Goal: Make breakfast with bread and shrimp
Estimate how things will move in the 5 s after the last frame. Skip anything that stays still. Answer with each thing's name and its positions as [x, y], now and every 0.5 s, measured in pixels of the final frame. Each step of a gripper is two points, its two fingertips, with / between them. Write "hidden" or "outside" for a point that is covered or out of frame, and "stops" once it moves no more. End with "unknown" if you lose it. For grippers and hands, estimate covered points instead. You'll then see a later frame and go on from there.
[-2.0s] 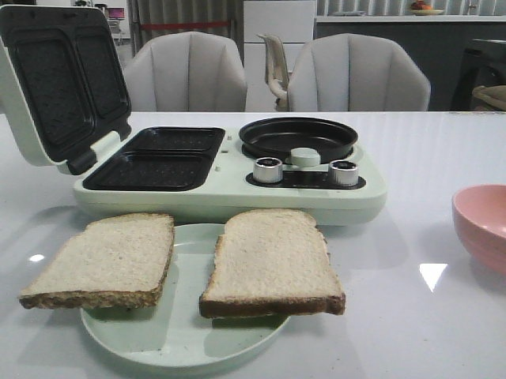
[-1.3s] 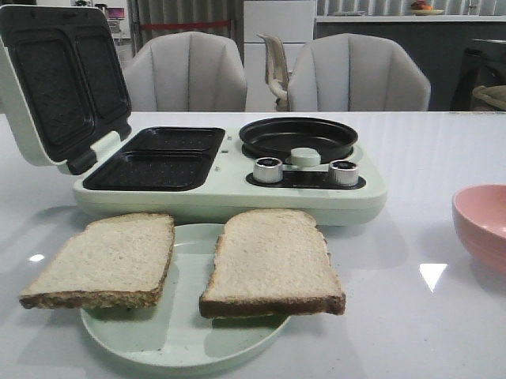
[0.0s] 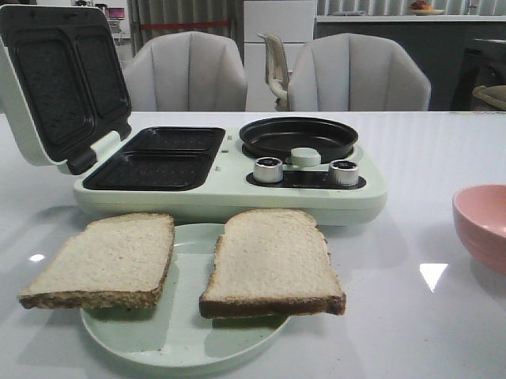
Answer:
bread slice: [106, 261] [106, 261] [106, 261] [106, 261] [106, 261] [106, 261] [106, 261] [107, 253] [109, 184] [141, 131] [179, 82]
robot's left gripper: outside outside outside outside outside [13, 265]/outside [45, 250]/[36, 325] [52, 260]/[50, 294] [11, 158]/[13, 180] [48, 18]/[55, 39] [125, 29]/[130, 43]

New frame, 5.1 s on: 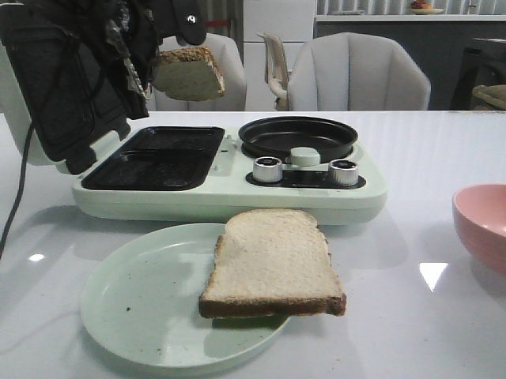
bread slice: [185, 74] [182, 105] [182, 116] [177, 132] [177, 132] [177, 132] [177, 132] [177, 132] [177, 132] [177, 132] hidden
bread slice: [272, 265] [272, 265] [272, 265] [272, 265] [272, 265] [272, 265] [272, 265] [272, 265] [273, 261] [264, 208] [183, 112]
robot's left gripper: [131, 33]/[136, 46] [139, 69]/[142, 81] [142, 69]/[149, 95] [116, 41]/[127, 80] [19, 34]/[59, 74] outside outside outside stops
robot's right gripper: outside outside outside outside outside outside outside [302, 244]/[359, 268] [270, 263]/[311, 281] [276, 186]/[300, 197] [181, 82]/[202, 94]

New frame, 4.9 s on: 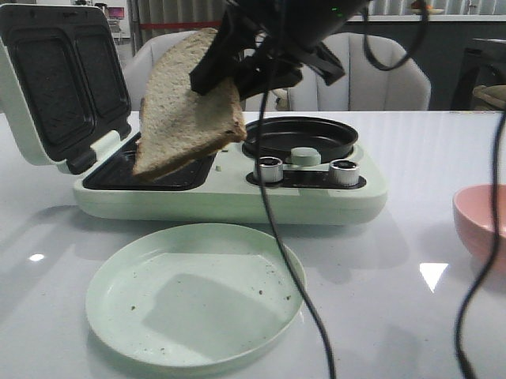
bread slice: [188, 107] [160, 134] [153, 153] [157, 158] stops
mint green sandwich maker lid: [63, 87] [63, 87] [63, 87] [63, 87] [63, 87] [63, 87] [63, 87] [64, 87] [65, 86] [67, 86] [99, 105]
robot's left gripper: outside outside outside outside outside outside outside outside outside outside [52, 30]/[59, 23]
robot's right gripper: [195, 89]/[217, 102] [150, 105]/[168, 117] [145, 122]/[186, 146] [255, 71]/[305, 75] [382, 78]/[449, 78] [494, 168]/outside stops

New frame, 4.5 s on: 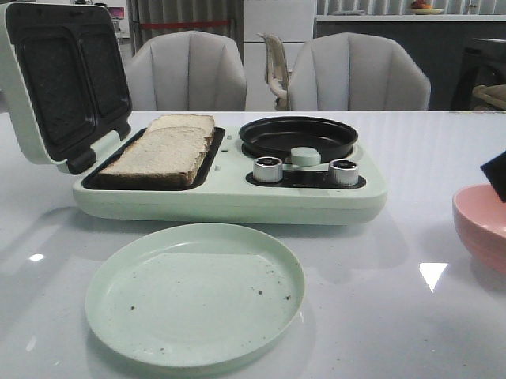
mint green sandwich maker lid: [66, 85] [98, 105] [130, 124] [155, 140] stops
pink bowl: [498, 228] [498, 228] [498, 228] [498, 228] [498, 228] [498, 228] [498, 228] [498, 228] [499, 227] [500, 222] [469, 129]
robot's left gripper: outside [51, 29]/[57, 23] [87, 17]/[95, 12] [60, 42]/[68, 40] outside outside outside stops
robot's right gripper: [495, 168]/outside [494, 167]/outside [494, 167]/outside [494, 167]/outside [494, 167]/outside [486, 153]/outside outside outside outside outside outside

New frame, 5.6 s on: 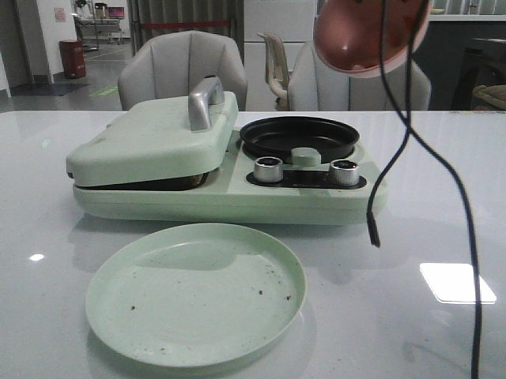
pink bowl: [372, 28] [321, 13] [321, 1] [346, 2] [454, 33] [503, 181] [497, 211] [491, 221] [486, 230] stops
orange shrimp: [360, 69] [312, 53] [294, 134] [281, 146] [284, 150] stops

